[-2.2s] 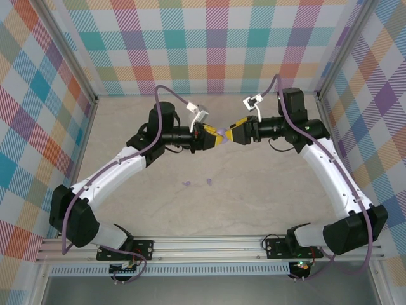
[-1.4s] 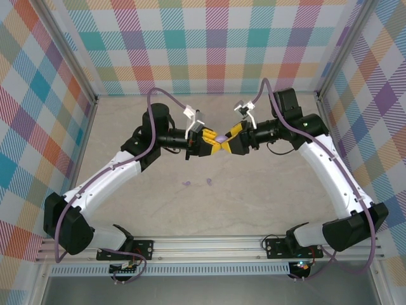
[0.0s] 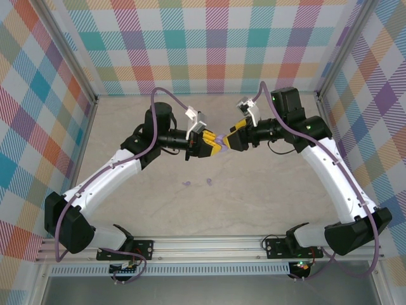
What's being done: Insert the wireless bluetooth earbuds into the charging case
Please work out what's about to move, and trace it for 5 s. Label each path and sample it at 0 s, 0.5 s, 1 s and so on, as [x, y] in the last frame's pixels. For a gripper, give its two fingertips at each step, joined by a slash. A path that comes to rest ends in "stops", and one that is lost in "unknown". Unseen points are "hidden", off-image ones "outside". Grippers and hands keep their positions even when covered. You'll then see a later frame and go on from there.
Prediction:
robot's left gripper: [221, 144]/[221, 148] [221, 143]/[221, 146] [222, 141]/[222, 145] [223, 141]/[223, 144] [224, 139]/[224, 144] [225, 137]/[225, 143] [226, 138]/[226, 143] [226, 140]/[225, 143] [225, 141]/[225, 145] stops
robot's right gripper: [224, 139]/[231, 131] [224, 141]/[230, 132] [225, 143]/[228, 137] [224, 145]/[226, 140] [226, 142]/[227, 139] [226, 138]/[226, 135] [226, 139]/[227, 136] [226, 140]/[227, 137] [225, 143]/[228, 135] [224, 143]/[229, 134] [226, 141]/[232, 132]

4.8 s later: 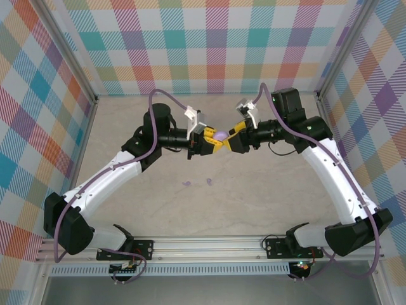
purple charging case: [220, 138] [221, 141] [222, 142] [216, 138] [205, 133] [200, 132] stops
purple earbud: [209, 182] [209, 182] [209, 182] [209, 182] [209, 182] [209, 182] [209, 182] [209, 182] [209, 182] [211, 182] [223, 177]
robot's left gripper: [222, 140]/[223, 144] [223, 146]/[223, 150] [224, 146]/[224, 150] [216, 143]/[217, 147] [205, 136]/[206, 140] [201, 135]/[202, 139] stops
robot's right gripper: [225, 142]/[230, 133] [226, 137]/[233, 128] [227, 137]/[235, 127] [239, 131]/[253, 125] [228, 165]/[238, 163] [212, 178]/[221, 177] [205, 179]/[214, 177] [204, 180]/[211, 178] [205, 182]/[212, 180] [207, 181]/[212, 180] [215, 178]/[219, 177]

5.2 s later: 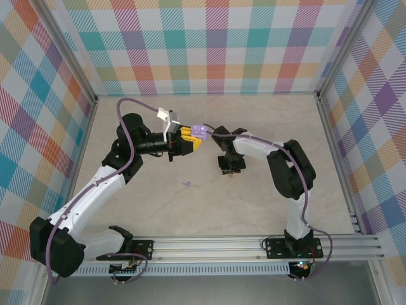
purple earbud: [231, 174] [234, 173] [234, 173] [237, 172] [242, 167] [240, 160] [233, 147] [225, 135] [213, 133] [207, 134] [205, 134]
robot's left gripper: [200, 136]/[201, 140] [200, 137]/[201, 140] [200, 136]/[201, 140] [200, 136]/[201, 140] [199, 136]/[200, 140] [197, 136]/[199, 138] [195, 138]/[197, 140] [200, 138]/[202, 140] [205, 142]/[207, 145] [207, 139]/[209, 142] [207, 139]/[209, 142]
robot's right gripper: [227, 173]/[231, 173] [229, 172]/[236, 171] [229, 172]/[236, 171] [232, 172]/[236, 171] [239, 168]/[242, 168] [237, 157]/[240, 158] [232, 143]/[234, 144] [224, 131]/[226, 132] [211, 130]/[213, 129] [205, 130]/[206, 130] [204, 130]/[205, 129]

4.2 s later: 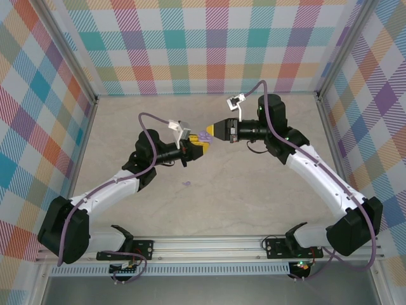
robot's right gripper: [208, 130]/[209, 129] [205, 130]/[206, 129] [202, 131]/[204, 130] [202, 130]/[204, 130] [203, 131]/[205, 131] [203, 132]/[205, 131] [203, 134]/[206, 133] [200, 135]/[205, 134] [200, 137]/[208, 134] [204, 134]/[213, 130] [207, 134]/[214, 131]

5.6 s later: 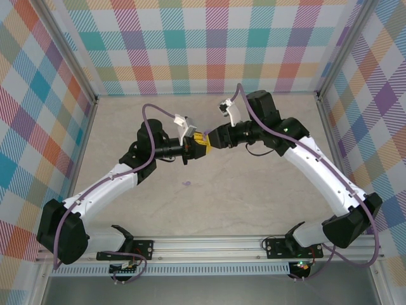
purple charging case: [207, 137] [208, 138] [208, 139] [210, 139] [208, 136] [199, 132] [187, 123] stops
purple earbud: hidden hidden hidden hidden [211, 133] [203, 129] [191, 120] [188, 119] stops
robot's left gripper: [211, 142]/[213, 145] [213, 144]/[214, 148] [214, 144]/[215, 147] [214, 144]/[215, 147] [209, 140]/[211, 143] [200, 135]/[201, 139] [189, 127]/[190, 130] stops
robot's right gripper: [206, 139]/[212, 136] [204, 141]/[211, 137] [203, 141]/[211, 136] [209, 135]/[218, 130] [233, 131]/[246, 129] [222, 157]/[233, 157] [195, 178]/[204, 176] [183, 180]/[192, 177] [183, 185]/[191, 181] [188, 183]/[193, 180] [207, 179]/[211, 176]

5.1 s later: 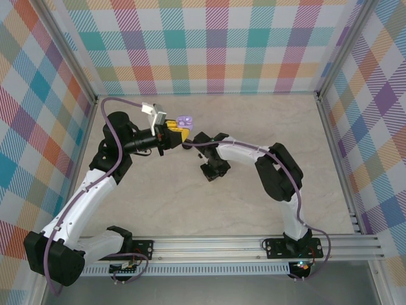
purple earbud: hidden hidden hidden hidden hidden hidden [214, 169] [214, 169] [214, 169] [214, 169] [226, 170]
robot's right gripper: [212, 178]/[217, 176] [217, 178]/[225, 174] [219, 178]/[222, 177] [222, 182]/[224, 181] [220, 176]/[223, 175] [218, 171]/[223, 169] [215, 167]/[223, 164] [211, 168]/[221, 167] [211, 170]/[218, 168] [214, 169]/[218, 168] [225, 169]/[228, 168]

